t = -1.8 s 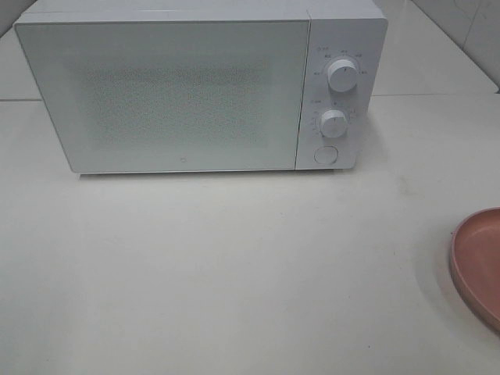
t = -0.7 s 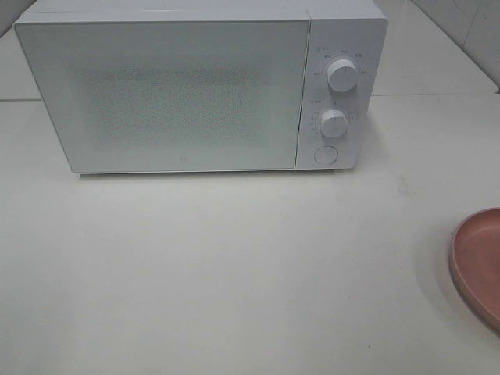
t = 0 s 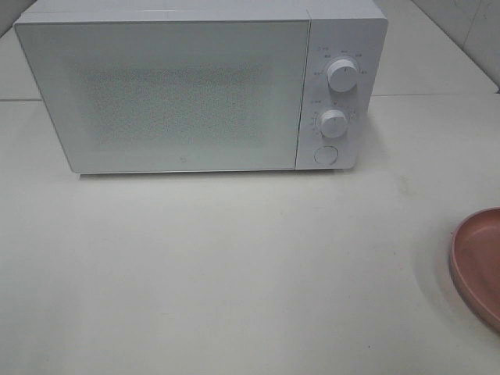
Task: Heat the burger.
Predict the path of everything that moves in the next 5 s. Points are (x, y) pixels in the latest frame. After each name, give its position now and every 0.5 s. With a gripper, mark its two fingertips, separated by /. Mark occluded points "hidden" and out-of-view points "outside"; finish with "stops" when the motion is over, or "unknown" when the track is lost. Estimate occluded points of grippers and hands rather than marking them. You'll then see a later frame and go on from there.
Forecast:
black robot gripper: outside outside outside (422, 98)/(428, 98) (377, 125)/(384, 126) (343, 145)/(349, 146) (352, 147)/(357, 150) (362, 161)/(365, 166) (361, 169)/(363, 176) (360, 167)/(361, 173) (359, 164)/(359, 170)

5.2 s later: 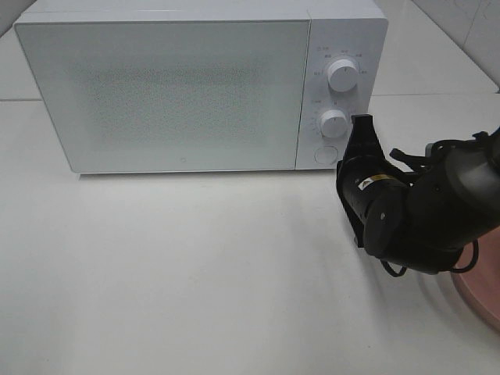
white microwave door: (170, 96) (170, 96) (170, 96) (170, 96) (170, 96) (170, 96) (162, 115) (117, 166) (58, 197) (42, 200) (42, 200)
black robot gripper: (351, 163)/(351, 170) (337, 157)/(337, 163) (332, 154)/(332, 160) (330, 153)/(330, 159) (328, 153)/(328, 158) (327, 152)/(327, 158) (323, 153)/(323, 159) (324, 153)/(324, 158) (325, 151)/(325, 156) (326, 150)/(326, 156) (320, 160)/(322, 165)

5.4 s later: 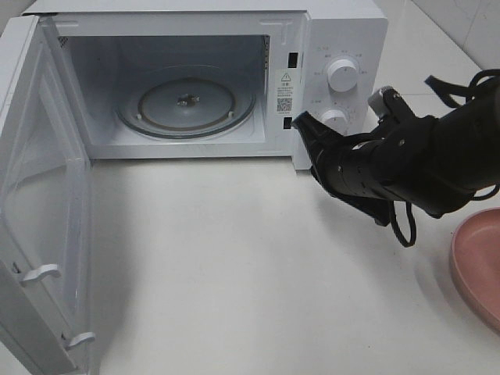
black robot gripper: (316, 167)/(320, 172) (290, 201)/(296, 204) (307, 231)/(314, 234) (384, 265)/(391, 266) (453, 269)/(460, 270) (454, 256)/(489, 248) (435, 264)/(496, 248) (429, 284)/(498, 265) (428, 292)/(494, 275) (425, 299)/(488, 283) (433, 302)/(481, 288)

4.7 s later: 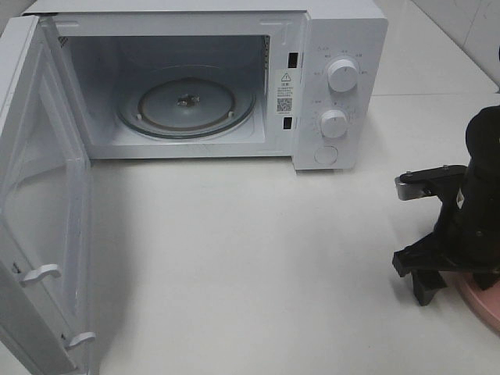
pink plate: (481, 267) (482, 268) (483, 268) (487, 266) (492, 260) hidden hidden hidden (484, 225) (464, 236) (441, 245)
burger: hidden hidden hidden hidden hidden hidden hidden hidden hidden (474, 209) (454, 210)
black robot gripper: (423, 302)/(485, 287) (439, 301)/(479, 288) (455, 299)/(472, 290) (475, 299)/(486, 289) (488, 292)/(496, 283) outside outside outside (491, 306)/(495, 293) (482, 314)/(487, 298) (471, 320)/(474, 302)

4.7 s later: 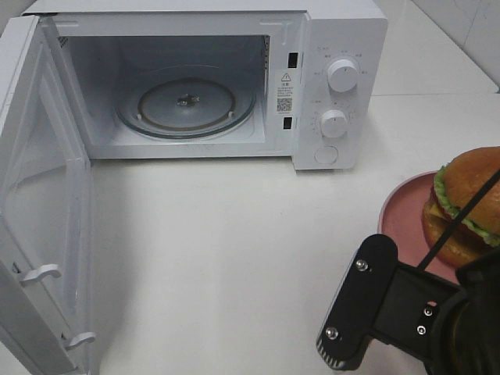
pink plate: (456, 244) (431, 246) (398, 247) (357, 257) (319, 265) (294, 245) (287, 238) (278, 234) (271, 224) (265, 207) (253, 191)
burger: (474, 209) (440, 210) (396, 207) (338, 213) (295, 216) (268, 197) (260, 195) (253, 192) (247, 183) (242, 168) (232, 153)
black robot gripper: (481, 320)/(486, 303) (464, 319)/(467, 302) (439, 316)/(440, 299) (403, 322)/(402, 305) (373, 321)/(372, 305) (352, 293)/(351, 277) (350, 280)/(349, 265) (346, 268)/(345, 253) (341, 252)/(340, 238) (337, 234)/(335, 220) (322, 217)/(320, 203)

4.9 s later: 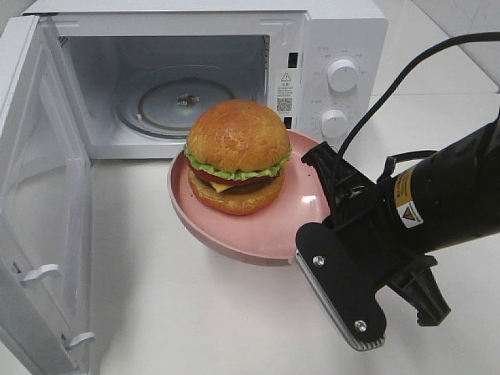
pink plate: (260, 196) (234, 178) (214, 160) (206, 142) (197, 127) (192, 119) (185, 111) (185, 102) (186, 97) stops
burger: (237, 157) (215, 140) (199, 124) (192, 109) (184, 96) (182, 88) (176, 81) (177, 74) (178, 71) stops
black robot gripper: (332, 223)/(330, 209) (293, 201)/(292, 188) (260, 180)/(260, 168) (239, 160)/(238, 150) (217, 147)/(216, 137) (202, 137)/(202, 128) (192, 130)/(191, 120) (190, 121)/(189, 112) (190, 115)/(190, 106) (187, 116)/(186, 103) (185, 128)/(185, 98)

